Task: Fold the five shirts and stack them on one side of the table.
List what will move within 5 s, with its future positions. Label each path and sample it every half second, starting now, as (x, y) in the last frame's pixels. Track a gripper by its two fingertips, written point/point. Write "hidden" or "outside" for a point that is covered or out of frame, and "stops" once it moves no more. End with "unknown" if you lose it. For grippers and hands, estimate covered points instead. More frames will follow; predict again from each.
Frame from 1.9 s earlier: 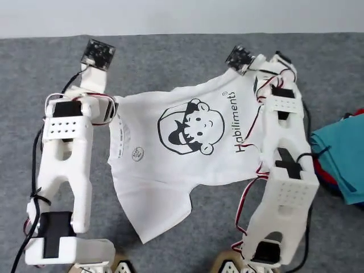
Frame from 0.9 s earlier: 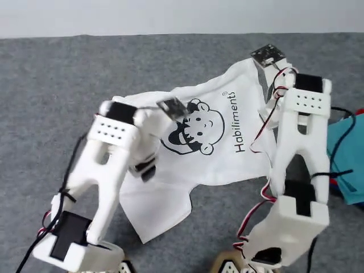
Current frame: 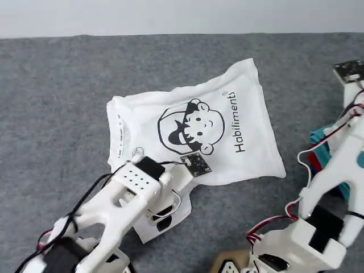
white T-shirt with cartoon print: (188, 142) (188, 142) (187, 142) (179, 146) (177, 148) (177, 148) (177, 148) (179, 147) (184, 146) (188, 146) (188, 146)
left gripper: (160, 230)/(150, 220) (155, 232)/(146, 229) (143, 220)/(139, 216) (118, 220)/(113, 216) (115, 213)/(110, 200) (91, 180)/(84, 171) (74, 175)/(66, 171) (77, 192)/(69, 188) (78, 192)/(70, 188) (79, 193)/(71, 189) (80, 197)/(72, 193)
right gripper: (339, 151)/(351, 149) (339, 151)/(351, 149) (339, 151)/(351, 149) (339, 151)/(351, 149) (313, 152)/(326, 148) (265, 158)/(282, 154) (243, 167)/(261, 163) (242, 157)/(260, 153) (247, 142)/(262, 138) (252, 123)/(266, 119) (255, 101)/(271, 96)

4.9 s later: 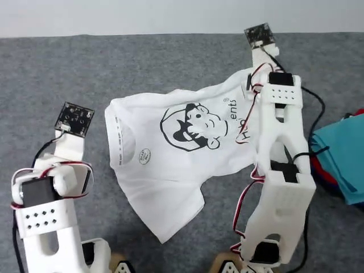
white T-shirt with cartoon print: (188, 146) (188, 146) (187, 146) (185, 149) (182, 153) (180, 158) stops
right gripper: (257, 101)/(272, 96) (249, 104)/(266, 97) (243, 106)/(250, 103) (229, 127)/(235, 124) (223, 158)/(229, 155) (212, 170)/(219, 167) (217, 176)/(230, 172) (230, 171)/(246, 168) (242, 164)/(260, 162) (250, 163)/(268, 161) (247, 165)/(260, 164)

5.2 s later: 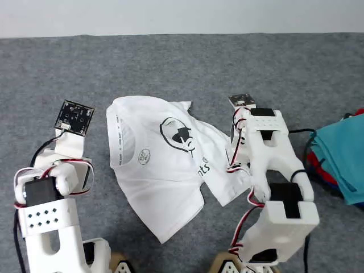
left gripper: (80, 191)/(72, 187) (79, 189)/(71, 185) (79, 187)/(71, 183) (79, 187)/(71, 183) (79, 187)/(71, 183) (79, 187)/(71, 183) (79, 187)/(71, 183) (77, 183)/(69, 179) (84, 155)/(74, 150) (117, 116)/(104, 108) (145, 101)/(123, 96)
right gripper: (243, 165)/(254, 164) (243, 166)/(254, 165) (242, 166)/(254, 164) (246, 158)/(256, 156) (245, 149)/(257, 147) (238, 155)/(254, 152) (238, 160)/(254, 158) (243, 160)/(250, 158) (250, 165)/(257, 163) (251, 187)/(258, 184) (254, 189)/(260, 187)

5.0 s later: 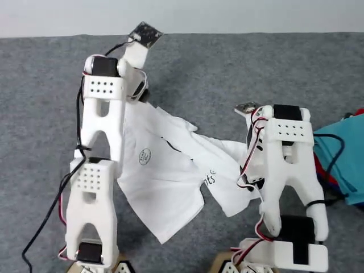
white T-shirt with cartoon print: (179, 165) (179, 165) (175, 154) (172, 143) (176, 147) (180, 156) (180, 156) (175, 158) (175, 142) (174, 127) (173, 111)
left gripper: (145, 101)/(123, 96) (154, 113)/(131, 105) (132, 98)/(117, 92) (111, 83)/(104, 80) (109, 121)/(104, 116) (132, 135)/(116, 125) (156, 129)/(136, 119) (154, 148)/(134, 137) (128, 108)/(112, 100) (102, 67)/(90, 62) (76, 27)/(68, 24)
right gripper: (254, 189)/(260, 187) (254, 189)/(260, 187) (259, 179)/(265, 176) (264, 169)/(269, 165) (265, 165)/(271, 161) (257, 172)/(262, 168) (254, 174)/(260, 170) (254, 174)/(260, 170) (274, 151)/(280, 148) (293, 129)/(300, 126) (313, 106)/(320, 104)

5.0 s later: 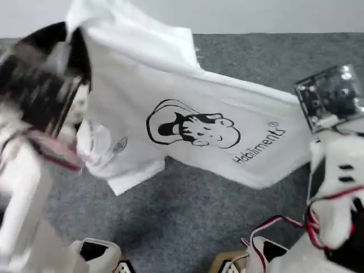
white T-shirt with cartoon print: (173, 111) (161, 141) (172, 161) (185, 162) (191, 144) (196, 126) (196, 138) (194, 148) (192, 157) stops
left gripper: (76, 27)/(68, 24) (30, 83)/(21, 85) (58, 100)/(51, 100) (108, 83)/(102, 80) (123, 61)/(117, 59) (125, 51)/(119, 48) (122, 80)/(116, 77) (115, 117)/(110, 113) (112, 148)/(107, 143) (117, 156)/(110, 147) (117, 156)/(108, 143)
right gripper: (313, 106)/(320, 104) (323, 119)/(330, 116) (312, 129)/(318, 126) (287, 119)/(292, 115) (278, 87)/(284, 83) (278, 63)/(284, 59) (273, 93)/(279, 89) (272, 121)/(278, 117) (272, 144)/(279, 139) (279, 143)/(289, 136) (284, 139)/(296, 130)

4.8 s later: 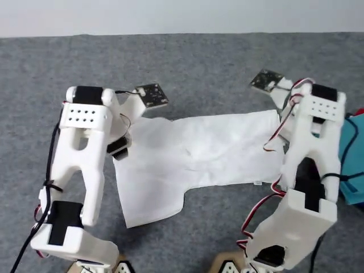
left gripper: (118, 159)/(109, 146) (116, 151)/(106, 139) (72, 134)/(62, 123) (37, 129)/(25, 122) (30, 127)/(18, 122) (31, 127)/(19, 121) (31, 126)/(19, 121) (31, 126)/(19, 121) (31, 126)/(19, 121) (31, 126)/(19, 121) (34, 131)/(22, 126)
right gripper: (284, 143)/(295, 134) (285, 134)/(296, 125) (235, 134)/(249, 125) (178, 143)/(192, 133) (164, 157)/(177, 148) (160, 173)/(173, 166) (157, 185)/(169, 179) (153, 179)/(165, 173) (148, 169)/(160, 162) (166, 162)/(177, 153) (175, 181)/(187, 169)

